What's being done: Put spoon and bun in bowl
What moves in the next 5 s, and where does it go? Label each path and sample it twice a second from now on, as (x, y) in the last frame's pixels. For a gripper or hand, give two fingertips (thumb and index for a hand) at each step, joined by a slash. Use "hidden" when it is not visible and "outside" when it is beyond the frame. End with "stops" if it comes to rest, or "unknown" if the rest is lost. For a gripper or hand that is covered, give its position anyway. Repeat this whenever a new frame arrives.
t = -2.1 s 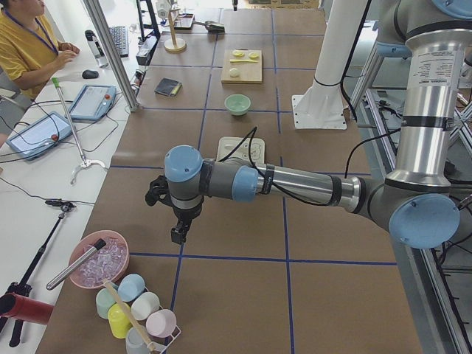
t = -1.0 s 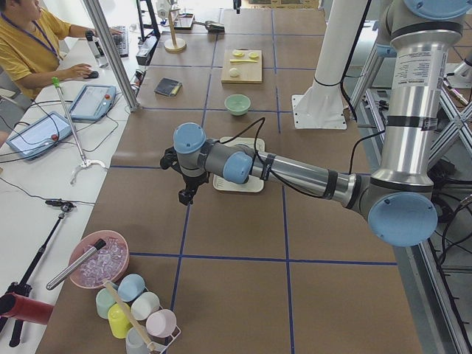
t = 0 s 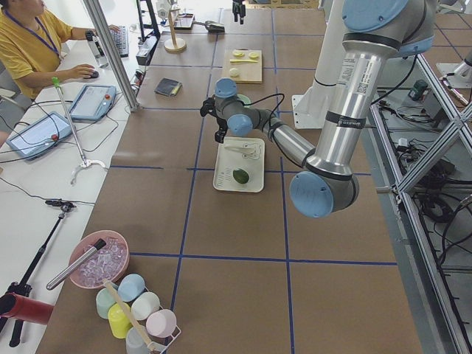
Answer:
white spoon: (239, 147) (239, 147) (239, 147) (239, 146) (239, 144) (233, 124) (224, 97) (226, 99) stops
person's left hand (right in image): (111, 31)/(119, 29) (110, 35)/(118, 35) (110, 36)/(118, 36) (108, 36)/(116, 36) (106, 36)/(113, 36) (84, 24)/(87, 22) (53, 9)/(51, 2) (51, 9)/(48, 3) stops
robot's left gripper: (221, 143)/(229, 129) (224, 150)/(232, 139) (231, 153)/(238, 143) (237, 150)/(240, 145) (234, 145)/(235, 143) (228, 129)/(230, 127) (225, 97)/(226, 94) (227, 93)/(228, 89) (222, 100)/(226, 85) (220, 104)/(226, 90) (220, 105)/(226, 90)
robot's right gripper: (243, 27)/(238, 24) (243, 30)/(238, 28) (243, 34)/(239, 31) (244, 35)/(240, 33) (244, 36)/(240, 34) (243, 38)/(240, 35) (241, 45)/(239, 42) (241, 46)/(239, 43) (241, 52)/(239, 48) (240, 73)/(240, 66) (236, 77)/(236, 68)

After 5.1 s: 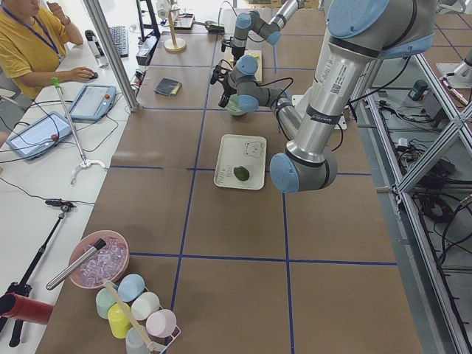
robot's left gripper: (220, 105)/(226, 90) (221, 105)/(226, 90) (221, 104)/(227, 89) (219, 111)/(226, 95) (214, 113)/(222, 97) (214, 113)/(222, 97) (216, 129)/(225, 114) (202, 161)/(216, 147) (177, 202)/(196, 187) (193, 213)/(207, 191) (200, 226)/(212, 203)
robot's right gripper: (235, 77)/(236, 69) (234, 78)/(234, 73) (233, 75)/(233, 74) (243, 84)/(243, 83) (245, 92)/(245, 89) (243, 92)/(244, 85) (240, 83)/(242, 77) (234, 54)/(235, 48) (232, 28)/(231, 21) (234, 16)/(232, 10) (236, 13)/(235, 8)

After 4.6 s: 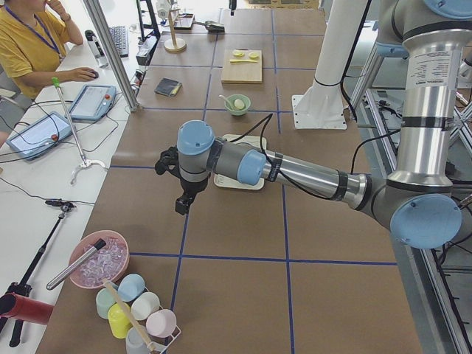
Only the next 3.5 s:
robot's left gripper: (197, 214)/(210, 191) (200, 229)/(212, 206) (199, 240)/(210, 216) (201, 242)/(211, 218) (208, 246)/(216, 221) (206, 242)/(214, 217) (198, 236)/(207, 211) (192, 231)/(202, 207)

